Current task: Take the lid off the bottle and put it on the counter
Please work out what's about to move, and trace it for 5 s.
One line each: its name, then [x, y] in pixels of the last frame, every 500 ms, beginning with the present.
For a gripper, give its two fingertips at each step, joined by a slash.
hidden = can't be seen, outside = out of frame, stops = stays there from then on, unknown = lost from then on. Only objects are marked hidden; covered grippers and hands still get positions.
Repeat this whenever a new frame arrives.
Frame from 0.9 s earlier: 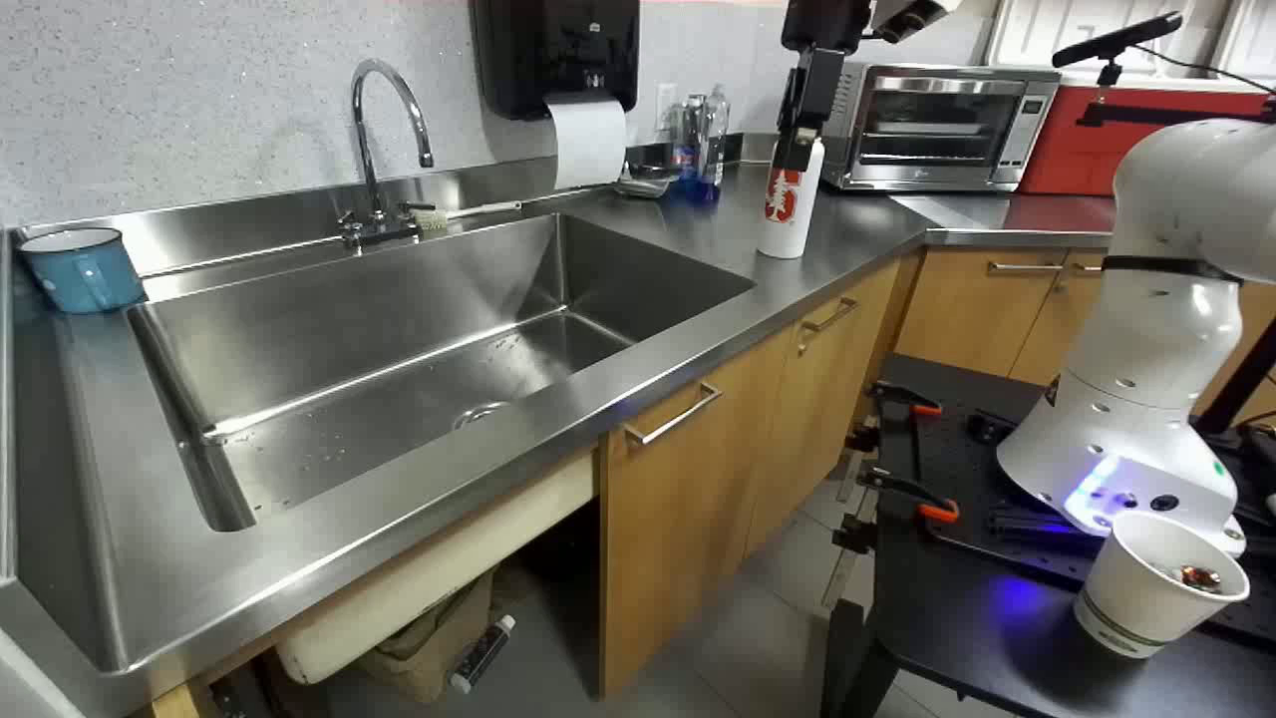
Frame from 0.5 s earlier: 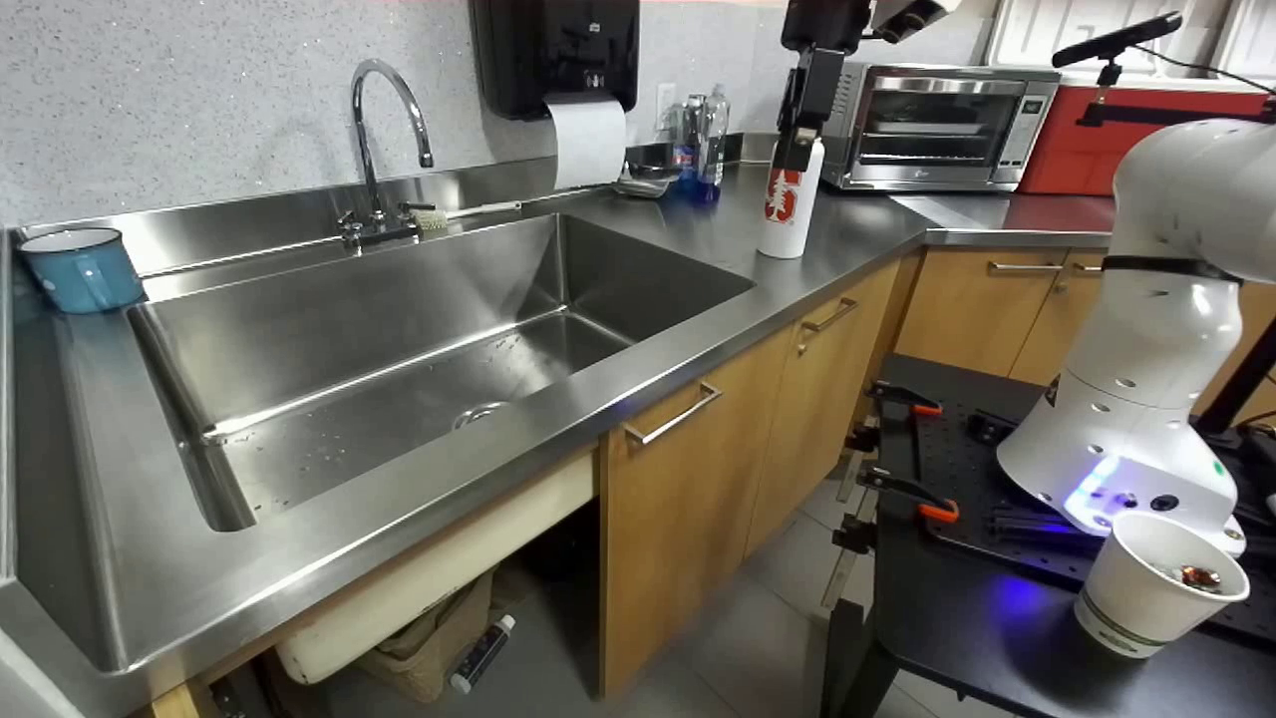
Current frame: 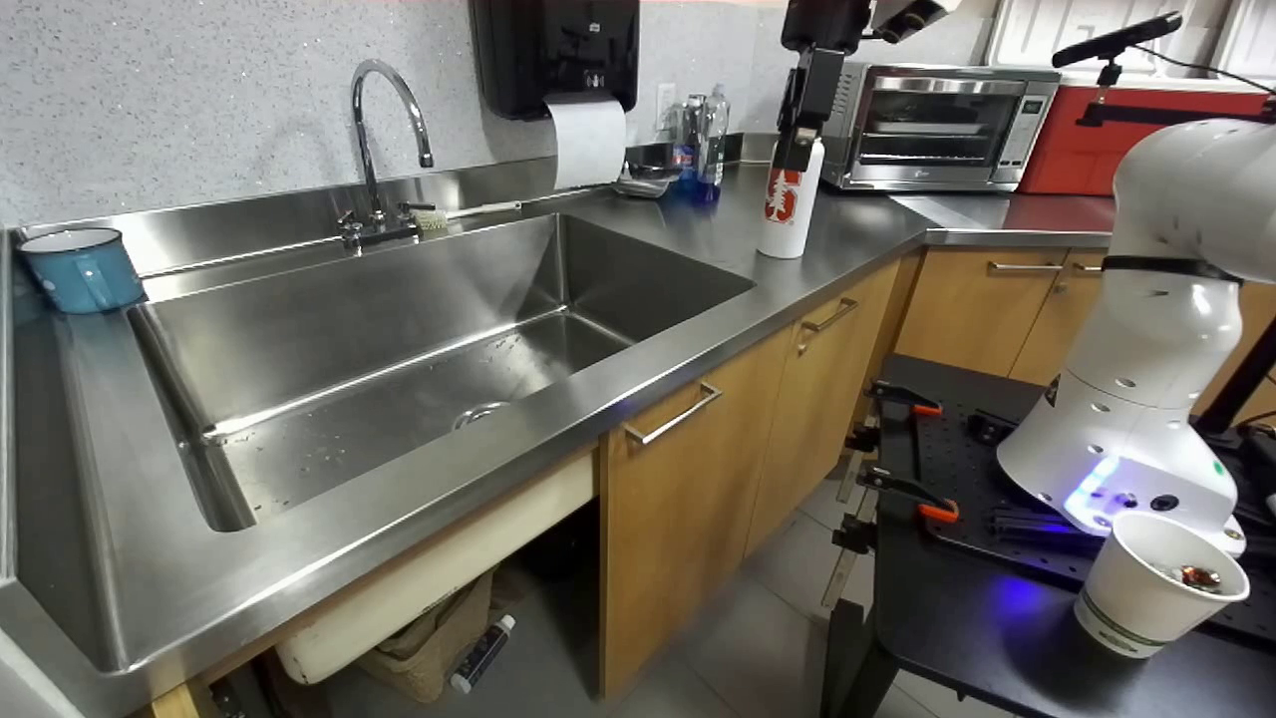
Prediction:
gripper: [779, 168]/[793, 171] [801, 116]/[821, 118] [857, 11]/[892, 8] [838, 30]/[875, 31] [838, 29]/[875, 29] [840, 47]/[876, 47] [802, 73]/[834, 78] [799, 85]/[830, 89] [800, 88]/[831, 92] [799, 99]/[820, 102] [806, 103]/[812, 104]

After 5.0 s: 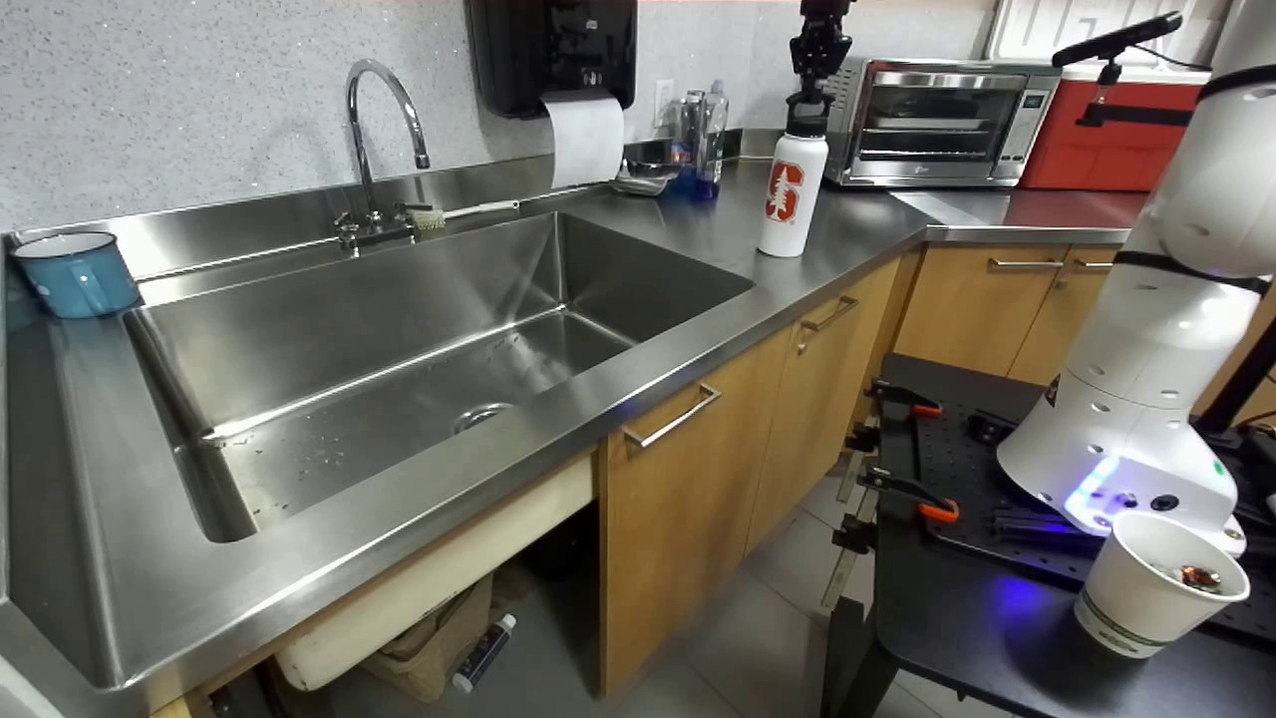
black bottle lid with loop handle: [807, 114] [807, 110] [806, 105] [812, 86] [834, 86] [852, 120] [856, 158] [853, 195] [851, 223] stops
gripper: [806, 103]/[812, 104] [807, 103]/[813, 104] [803, 98]/[809, 99] [808, 76]/[814, 77] [837, 68]/[840, 70] [854, 114]/[854, 115] [859, 155]/[857, 156] [855, 202]/[851, 204] [856, 213]/[851, 215] [856, 200]/[842, 205] [884, 114]/[860, 120]

